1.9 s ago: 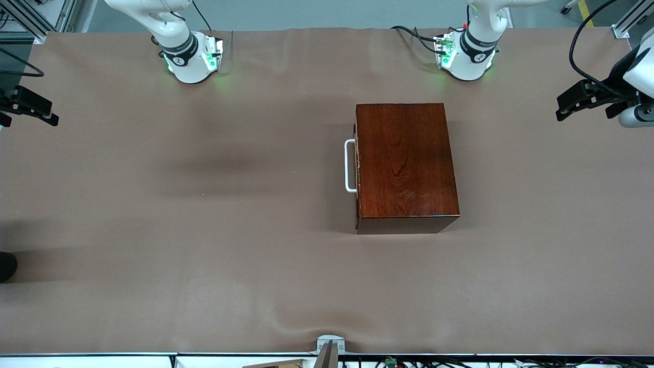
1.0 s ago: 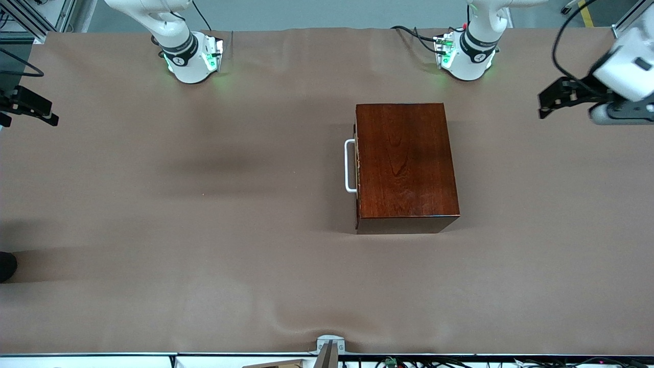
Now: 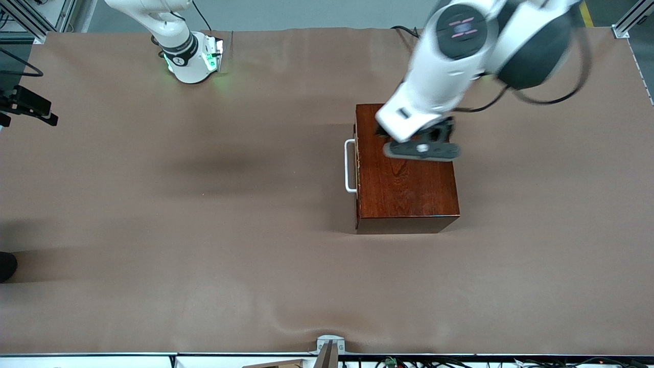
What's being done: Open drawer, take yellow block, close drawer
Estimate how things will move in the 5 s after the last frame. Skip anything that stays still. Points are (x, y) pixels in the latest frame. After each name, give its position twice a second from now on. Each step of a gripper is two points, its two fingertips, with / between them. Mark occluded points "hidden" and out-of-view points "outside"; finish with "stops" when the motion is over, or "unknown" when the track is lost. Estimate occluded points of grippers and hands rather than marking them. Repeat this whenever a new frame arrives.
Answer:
wooden drawer with white handle: (400, 167) (400, 167) (400, 167) (400, 167) (400, 167) (400, 167) (400, 167) (399, 167) (392, 167) (378, 167) (368, 168)
robot's left gripper: (385, 141)/(424, 143) (334, 160)/(367, 160) (316, 165)/(346, 163) (316, 165)/(344, 163) (318, 165)/(346, 162) (320, 166)/(348, 163) (321, 168)/(348, 163) (320, 169)/(347, 164) (311, 171)/(338, 165) (298, 172)/(326, 165) (288, 170)/(316, 164)

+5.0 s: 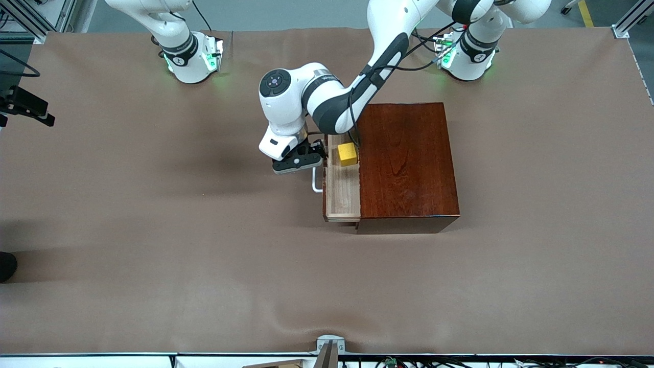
robot's left gripper: (288, 170)/(316, 164) (284, 171)/(312, 164) (280, 171)/(308, 165) (278, 171)/(307, 165) (286, 164)/(317, 156) (377, 171)/(413, 154) (475, 184)/(517, 171) (540, 174)/(585, 169) (555, 149)/(598, 147) (547, 133)/(589, 132) (533, 131)/(576, 132)
robot's right gripper: (7, 123)/(52, 122) outside/(43, 124) outside/(46, 140) (6, 134)/(50, 139) (36, 127)/(72, 139) (100, 126)/(128, 147) (144, 122)/(166, 151) (188, 132)/(207, 161) (216, 129)/(232, 160) (264, 136)/(275, 167) (297, 142)/(305, 171)

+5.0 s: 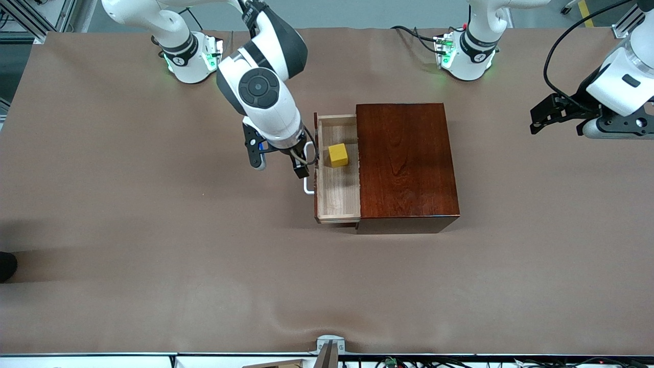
yellow block: (338, 154) (338, 154) (338, 154) (339, 155) (341, 156) (338, 158) (332, 159) (316, 166) (287, 179) (253, 197) (227, 209)
robot's left gripper: (533, 131)/(576, 132) (535, 127)/(579, 129) (536, 127)/(580, 129) (536, 125)/(579, 127) (535, 125)/(579, 127) (535, 125)/(579, 127) (519, 122)/(563, 126) (465, 120)/(507, 123) (395, 132)/(433, 130) (340, 147)/(374, 139) (302, 157)/(332, 144)
robot's right gripper: (297, 142)/(305, 171) (313, 143)/(317, 172) (331, 144)/(335, 172) (333, 143)/(338, 170) (337, 148)/(340, 164) (339, 153)/(342, 169) (329, 156)/(332, 173) (312, 162)/(316, 180) (282, 173)/(288, 190) (245, 192)/(253, 210) (221, 202)/(230, 219)

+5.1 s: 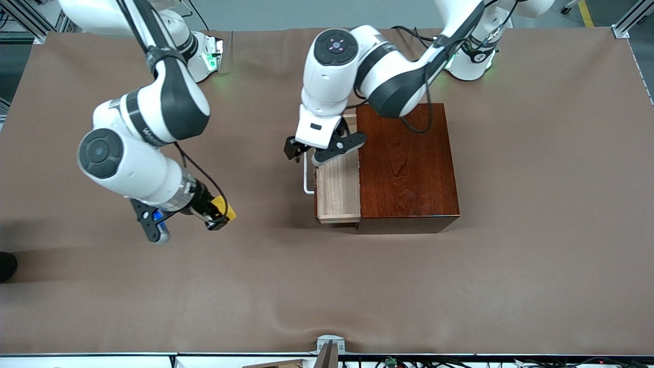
wooden drawer with white handle: (359, 168) (359, 168) (359, 168) (359, 168) (359, 168) (359, 168) (362, 168) (375, 167) (385, 167) (398, 167) (400, 167)
yellow block: (224, 211) (199, 216) (177, 216) (155, 216) (139, 216) stops
robot's left gripper: (297, 159)/(326, 146) (277, 170)/(302, 155) (275, 174)/(299, 158) (268, 173)/(290, 157) (272, 181)/(290, 162) (282, 185)/(298, 164) (288, 184)/(302, 162) (302, 186)/(316, 163) (313, 187)/(325, 162) (326, 190)/(337, 164) (331, 190)/(341, 164)
robot's right gripper: (216, 204)/(226, 220) (188, 211)/(200, 225) (157, 213)/(170, 225) (134, 215)/(148, 223) (129, 214)/(144, 218) (133, 211)/(149, 213) (131, 211)/(146, 212) (121, 211)/(147, 213) (94, 216)/(124, 218) (67, 199)/(101, 201) (45, 174)/(85, 174)

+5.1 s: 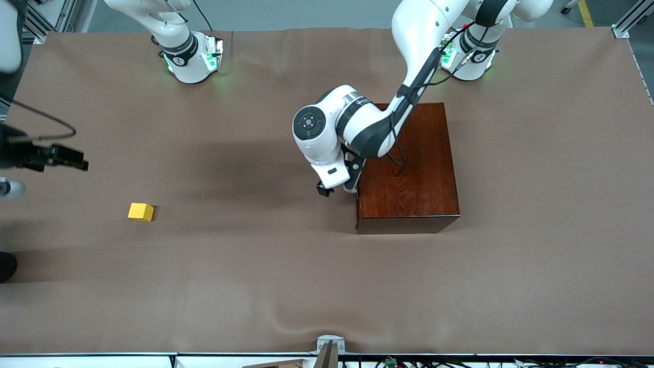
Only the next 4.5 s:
robot's left gripper: (331, 190)/(341, 164) (327, 188)/(339, 161) (389, 196)/(408, 166) (481, 200)/(507, 174) (522, 177)/(556, 158) (544, 144)/(585, 136) (539, 113)/(582, 108) (546, 109)/(590, 105) (543, 113)/(587, 109) (540, 112)/(584, 108)
robot's right gripper: (45, 168)/(85, 167) (27, 133)/(72, 130) (24, 133)/(69, 128) (20, 132)/(66, 127) (13, 131)/(61, 126) stops

